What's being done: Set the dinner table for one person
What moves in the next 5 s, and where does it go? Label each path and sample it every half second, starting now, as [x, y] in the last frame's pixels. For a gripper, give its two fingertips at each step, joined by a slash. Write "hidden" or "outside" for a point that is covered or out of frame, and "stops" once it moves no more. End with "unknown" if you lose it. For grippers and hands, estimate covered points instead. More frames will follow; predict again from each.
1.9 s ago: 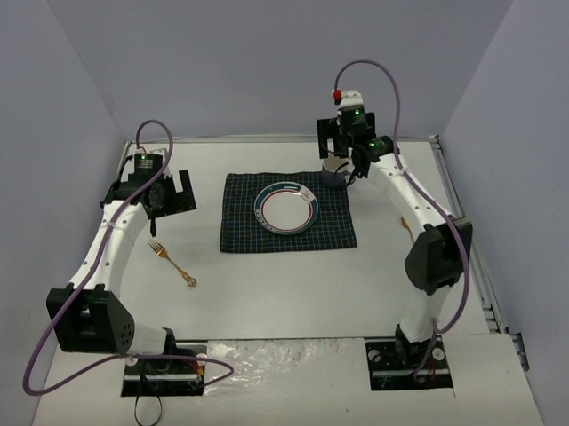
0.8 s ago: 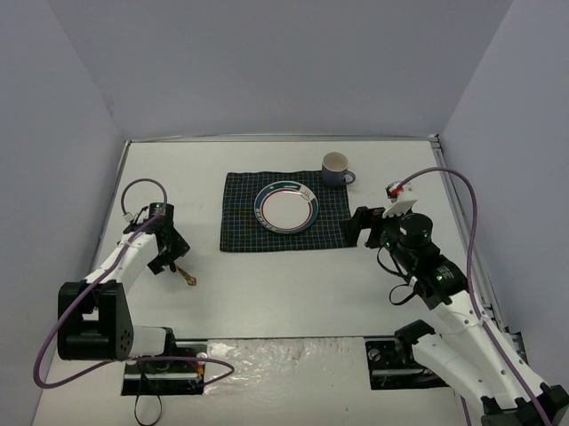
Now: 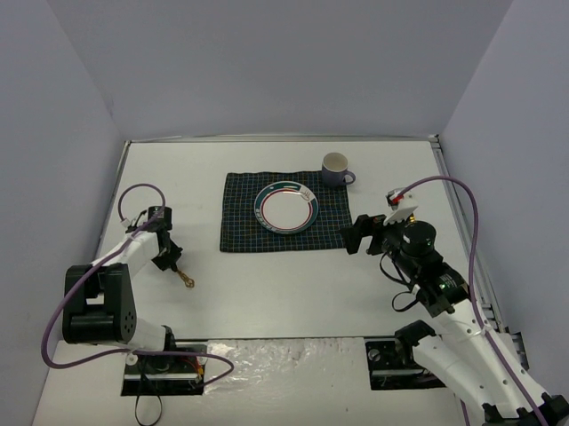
gold fork: [170, 262] [200, 235] [226, 216] [236, 219] stops
robot's left gripper: [171, 264]/[173, 263] [179, 259]/[179, 259] [231, 206]/[231, 206] [241, 219]/[241, 219] [241, 219]/[241, 219] [241, 219]/[241, 219] [240, 219]/[240, 219] [237, 219]/[242, 219] [210, 187]/[226, 186] [154, 228]/[187, 222] [145, 229]/[179, 222]
robot's right gripper: [341, 230]/[370, 223] [342, 231]/[371, 224] [343, 235]/[372, 228] [345, 236]/[375, 230] [346, 237]/[375, 230] [345, 237]/[375, 231] [345, 237]/[375, 231] [346, 236]/[376, 231] [360, 230]/[392, 233] [391, 229]/[419, 239] [399, 235]/[422, 243]

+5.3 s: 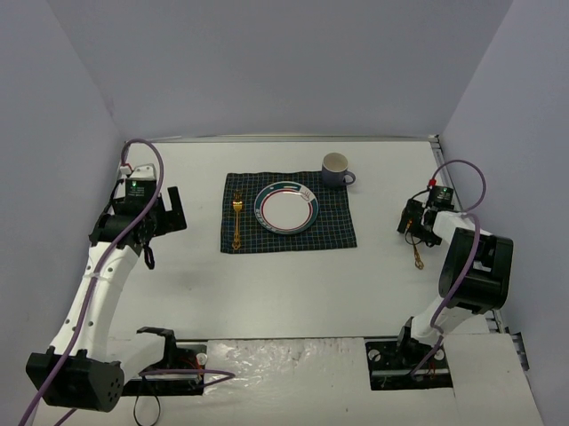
gold spoon: [413, 239] [408, 237] [397, 234] [392, 233] [378, 232] [350, 226] [332, 211] [336, 211] stops
robot's right gripper: [401, 232]/[421, 239] [397, 229]/[406, 232] [391, 229]/[397, 231] [391, 230]/[392, 231] [383, 232]/[383, 232] [340, 213]/[340, 213] [329, 207]/[329, 207] [336, 209]/[336, 209] stops

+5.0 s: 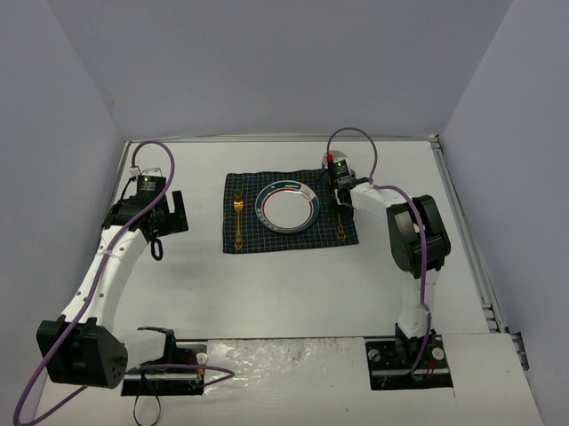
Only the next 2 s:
robot's left gripper: [145, 234]/[178, 227] [145, 233]/[178, 227] [134, 233]/[170, 223] [118, 252]/[155, 241] [129, 259]/[164, 247]
robot's right gripper: [337, 207]/[338, 207] [338, 197]/[351, 196] [377, 190]/[411, 192] [411, 221]/[448, 227] [416, 228]/[452, 237]

